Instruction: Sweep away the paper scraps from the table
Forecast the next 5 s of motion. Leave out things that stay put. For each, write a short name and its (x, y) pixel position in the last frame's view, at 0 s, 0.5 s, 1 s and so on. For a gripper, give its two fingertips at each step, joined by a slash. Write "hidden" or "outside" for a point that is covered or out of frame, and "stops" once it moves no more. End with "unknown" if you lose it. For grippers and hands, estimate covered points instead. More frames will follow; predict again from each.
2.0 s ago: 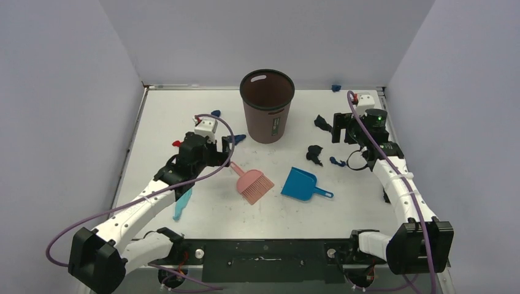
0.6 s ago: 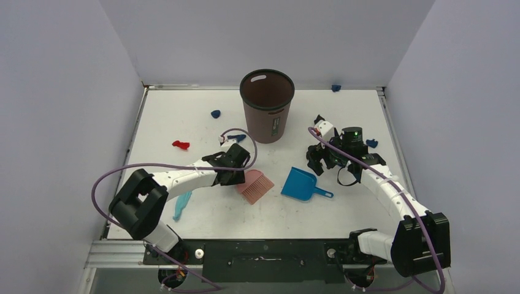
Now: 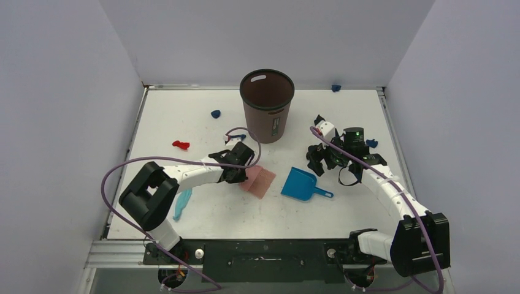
pink hand brush: (257, 180) (261, 182) (259, 181) (259, 181) (261, 180) (262, 170) (259, 169) (256, 173) (253, 180) (253, 194) (255, 202)
robot's left gripper: (239, 179)/(241, 179) (252, 178)/(253, 178) (214, 173)/(232, 170) (192, 184)/(206, 175) (189, 186)/(203, 176) (203, 183)/(216, 176) (234, 176)/(246, 174) (247, 170)/(249, 170) (246, 175)/(248, 176) (248, 191)/(250, 192) (252, 196)/(253, 198)
robot's right gripper: (308, 165)/(323, 150) (293, 178)/(304, 162) (260, 167)/(268, 148) (239, 175)/(247, 159) (240, 170)/(242, 166) (243, 159)/(246, 156) (243, 154)/(247, 152) (243, 152)/(247, 150) (253, 149)/(259, 140) (282, 165)/(278, 142) (274, 184)/(267, 163)

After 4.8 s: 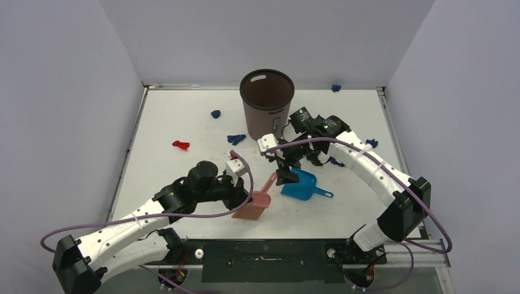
pink hand brush: (255, 202) (255, 201) (255, 197) (254, 191) (256, 193) (256, 193) (266, 182) (327, 143) (329, 170) (316, 185) (329, 171)
blue dustpan: (303, 185) (303, 185) (303, 185) (303, 185) (303, 185) (303, 185) (303, 185) (303, 185) (303, 185) (285, 198) (284, 202)
robot's left gripper: (251, 197)/(253, 199) (251, 195)/(252, 197) (249, 192)/(251, 194) (248, 185)/(249, 187) (251, 188)/(252, 190) (250, 188)/(251, 189) (243, 179)/(251, 189) (261, 175)/(277, 183) (280, 192)/(297, 200) (267, 200)/(284, 203) (275, 197)/(290, 200)
robot's right gripper: (276, 183)/(269, 161) (272, 186)/(265, 168) (273, 185)/(267, 171) (267, 182)/(266, 166) (265, 180)/(260, 162) (265, 181)/(262, 170) (269, 173)/(268, 171) (345, 133)/(347, 132) (348, 157)/(349, 155) (316, 180)/(317, 177) (324, 166)/(326, 164)

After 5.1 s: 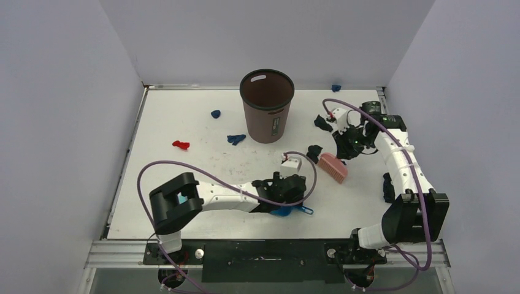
pink hand brush: (334, 166) (339, 166) (338, 166) (337, 166) (335, 167) (332, 170) (331, 171) (331, 171) (331, 171) (378, 154) (395, 165)
blue dustpan: (284, 203) (281, 204) (274, 200) (263, 188) (269, 185) (272, 187) (272, 187) (272, 186) (275, 185) (296, 179) (304, 192)
robot's left gripper: (288, 193)/(301, 196) (292, 197)/(299, 199) (290, 206)/(291, 207) (273, 197)/(273, 199) (280, 189)/(281, 195) (288, 192)/(301, 203) (262, 203)/(279, 206) (264, 205)/(275, 207) (268, 207)/(273, 208) (279, 199)/(284, 202) (288, 200)/(291, 204)
robot's right gripper: (337, 157)/(339, 155) (346, 157)/(348, 155) (345, 158)/(347, 156) (345, 159)/(347, 157) (343, 159)/(345, 157) (341, 161)/(342, 159) (340, 161)/(342, 160) (340, 161)/(341, 160) (340, 162)/(342, 161) (377, 146)/(380, 145) (408, 164)/(411, 164)

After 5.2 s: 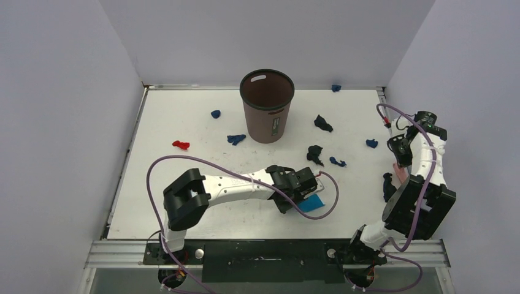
pink hand brush: (401, 171) (358, 175) (334, 169) (341, 148) (334, 145) (316, 154) (329, 152) (372, 142) (378, 142) (355, 156) (335, 177)
blue dustpan: (306, 198) (314, 202) (318, 200) (307, 189) (299, 175) (302, 173) (302, 177) (301, 182) (305, 189) (312, 193) (314, 194)
long black paper scrap: (391, 189) (352, 192) (324, 201) (314, 188) (307, 171) (308, 172) (308, 176) (307, 182) (311, 188) (320, 191) (321, 194)
crumpled black paper scrap: (314, 154) (314, 154) (314, 154) (314, 154) (314, 156) (312, 163) (316, 162) (324, 155) stops
thin dark blue paper scrap: (337, 162) (337, 162) (337, 162) (337, 162) (334, 161) (326, 168) (327, 181) (332, 186) (332, 186) (332, 186) (328, 194)
small dark blue paper wad: (371, 143) hidden (371, 143) (371, 143) (371, 143) hidden hidden (371, 143) (364, 146) (347, 162) (327, 188)
robot's left gripper: (281, 204)/(284, 209) (287, 208)/(289, 212) (294, 207)/(296, 211) (280, 196)/(283, 200) (274, 182)/(277, 186) (276, 181)/(279, 184) (279, 185)/(281, 189) (278, 184)/(280, 188) (277, 194)/(279, 198) (286, 196)/(288, 201) (288, 197)/(290, 202)
robot's right gripper: (399, 167)/(402, 166) (359, 163)/(362, 162) (333, 164)/(335, 163) (350, 130)/(352, 129) (334, 135)/(336, 133) (308, 143)/(309, 141) (316, 145)/(318, 143) (373, 130)/(375, 128) (376, 131)/(378, 130) (345, 151)/(347, 149) (329, 167)/(331, 165)

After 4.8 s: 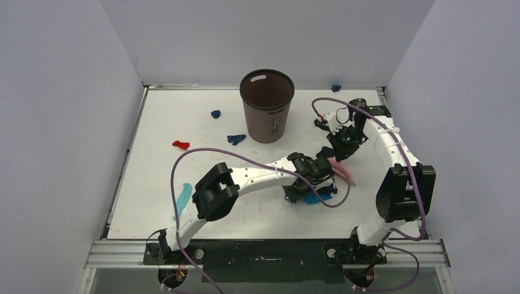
pink hand brush: (341, 170) (328, 186) (317, 164) (331, 143) (333, 130) (345, 129) (341, 136) (336, 144) (333, 150) (334, 155) (334, 160)
blue dustpan: (316, 192) (310, 197) (310, 193) (302, 180) (303, 179) (303, 179) (305, 178) (306, 176) (308, 171) (312, 157) (315, 143)
long black paper scrap: (325, 190) (315, 199) (310, 195) (302, 181) (305, 181) (305, 182) (307, 180) (310, 178) (311, 173) (312, 161) (313, 150)
crumpled black paper scrap: (325, 155) (325, 156) (327, 156) (327, 155) (331, 150) (331, 150) (324, 156) (318, 162) (314, 166) hidden hidden
thin dark blue paper scrap: (332, 187) (323, 204) (322, 194) (312, 178) (316, 178) (317, 179) (319, 177) (321, 173) (322, 167) (324, 153) (326, 139)
small dark blue paper wad: (332, 179) (319, 200) (319, 192) (309, 177) (312, 176) (312, 178) (314, 176) (316, 174) (318, 168) (320, 153) (322, 138)
robot's left gripper: (288, 197)/(290, 201) (281, 201)/(283, 205) (279, 197)/(281, 201) (272, 190)/(274, 193) (275, 188)/(277, 192) (275, 190)/(278, 194) (276, 191)/(278, 194) (280, 189)/(282, 193) (279, 181)/(282, 185) (283, 175)/(286, 179) (282, 160)/(285, 164)
robot's right gripper: (337, 160)/(338, 159) (327, 166)/(328, 165) (323, 148)/(325, 147) (332, 132)/(334, 131) (333, 123)/(335, 121) (341, 121)/(343, 119) (333, 133)/(335, 131) (322, 150)/(324, 148) (344, 129)/(346, 127) (354, 140)/(356, 139) (344, 148)/(346, 147)

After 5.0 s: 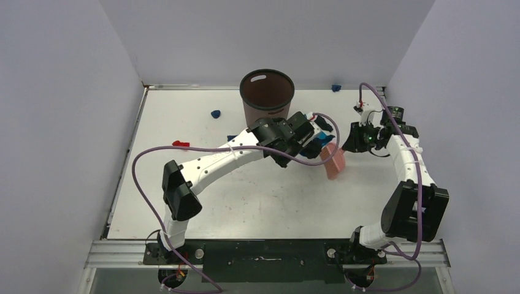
pink hand brush: (334, 160) (326, 161) (326, 161) (326, 161) (326, 161) (326, 161) (326, 161) (326, 161) (326, 161) (326, 161) (345, 118)
blue dustpan: (315, 141) (278, 103) (235, 58) (248, 74) (254, 67) (279, 81) (287, 142) (292, 185) (296, 190) (298, 192) (293, 184)
long black paper scrap: (313, 149) (276, 112) hidden hidden hidden hidden hidden hidden hidden hidden hidden
thin dark blue paper scrap: (327, 137) (288, 99) hidden hidden hidden hidden hidden hidden hidden hidden hidden
small dark blue paper wad: (322, 136) (283, 98) hidden hidden hidden hidden hidden hidden hidden hidden hidden
robot's left gripper: (279, 157)/(283, 161) (246, 128)/(250, 131) (218, 90)/(223, 93) (222, 82)/(222, 86) (220, 73)/(221, 76) (243, 93)/(245, 97) (261, 176)/(264, 180) (268, 204)/(271, 208) (272, 205)/(279, 214) (274, 207)/(277, 212) (268, 202)/(271, 205)
robot's right gripper: (343, 148)/(345, 147) (338, 151)/(340, 151) (337, 152)/(339, 151) (337, 152)/(339, 151) (337, 152)/(339, 151) (337, 152)/(339, 151) (337, 152)/(339, 151) (337, 151)/(339, 151) (338, 151)/(340, 151) (338, 151)/(340, 151) (354, 115)/(356, 114)

